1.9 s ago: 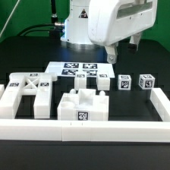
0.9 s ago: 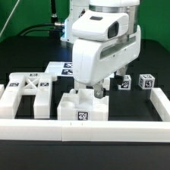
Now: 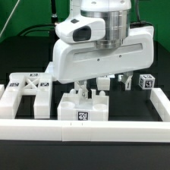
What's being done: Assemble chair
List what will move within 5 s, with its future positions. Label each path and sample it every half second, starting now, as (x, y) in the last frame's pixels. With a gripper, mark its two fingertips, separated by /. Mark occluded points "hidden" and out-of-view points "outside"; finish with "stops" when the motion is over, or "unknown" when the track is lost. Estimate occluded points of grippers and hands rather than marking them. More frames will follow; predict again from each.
white chair seat: (83, 106) (83, 106) (83, 106) (83, 106) (83, 106) (94, 107) (112, 108) (120, 110) (128, 112) (132, 113) (132, 113)
gripper: (90, 98)/(118, 91) (90, 100)/(121, 97) (89, 109)/(120, 107) (96, 109)/(115, 108) (105, 108)/(106, 108) (112, 108)/(114, 108) (137, 109)/(138, 109) (151, 114)/(153, 114) (152, 114)/(154, 114) (123, 90)/(152, 87) (97, 70)/(128, 67)

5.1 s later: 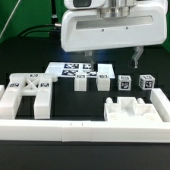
gripper: (97, 70)/(129, 67) (94, 74)/(124, 72) (90, 79)/(118, 77) (92, 79)/(119, 77) (90, 79)/(117, 77) (92, 76)/(117, 75) (91, 77)/(117, 76) (92, 77)/(117, 76) (92, 74)/(118, 73) (92, 74)/(118, 72) (92, 86)/(118, 84)

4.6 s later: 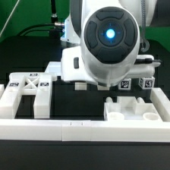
white chair leg: (103, 80) hidden hidden hidden hidden hidden (108, 54) (109, 62) (120, 71) (140, 77) (144, 78)
gripper: (92, 76)/(118, 74) (92, 87)/(118, 85) (91, 85)/(116, 84) (98, 85)/(109, 84) (100, 70)/(112, 69) (101, 68)/(113, 66) (101, 61)/(114, 59) (98, 65)/(113, 63) (111, 67)/(128, 66) (116, 71)/(133, 70) (136, 71)/(153, 69)

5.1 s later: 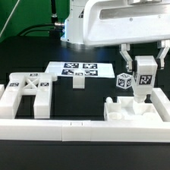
white chair leg: (144, 78) (154, 86) (161, 88) (156, 95) (155, 97) (155, 98) (155, 99) (155, 99) (155, 99) (155, 99) (152, 98)
gripper: (136, 71)/(153, 70) (147, 78)/(164, 76) (155, 78)/outside (150, 83)/(166, 82) (148, 90)/(163, 89) (144, 91)/(168, 90) (138, 88)/outside (138, 75)/outside (139, 84)/outside (136, 90)/outside (144, 90)/(161, 88)

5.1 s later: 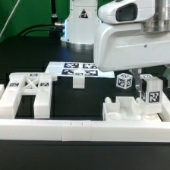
white chair seat: (131, 113) (133, 113) (139, 113) (142, 113) stops
white chair leg: (151, 98) (153, 99) (160, 99) (162, 99) (162, 99) (162, 99) (162, 99) (163, 99) (164, 100) stops
gripper: (145, 90)/(160, 88) (145, 90)/(162, 89) (153, 90)/(168, 92) (152, 87)/outside (146, 87)/outside (146, 92)/outside (150, 95)/outside (155, 94)/(168, 91) (156, 94)/outside (156, 93)/outside (159, 92)/outside

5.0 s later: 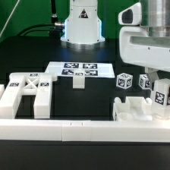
gripper: (159, 92)/outside (160, 91)/outside (153, 90)/outside (147, 88)/outside (146, 90)/outside (154, 89)/outside (161, 89)/outside (158, 89)/outside (159, 88)/outside (161, 89)/outside (159, 86)/outside

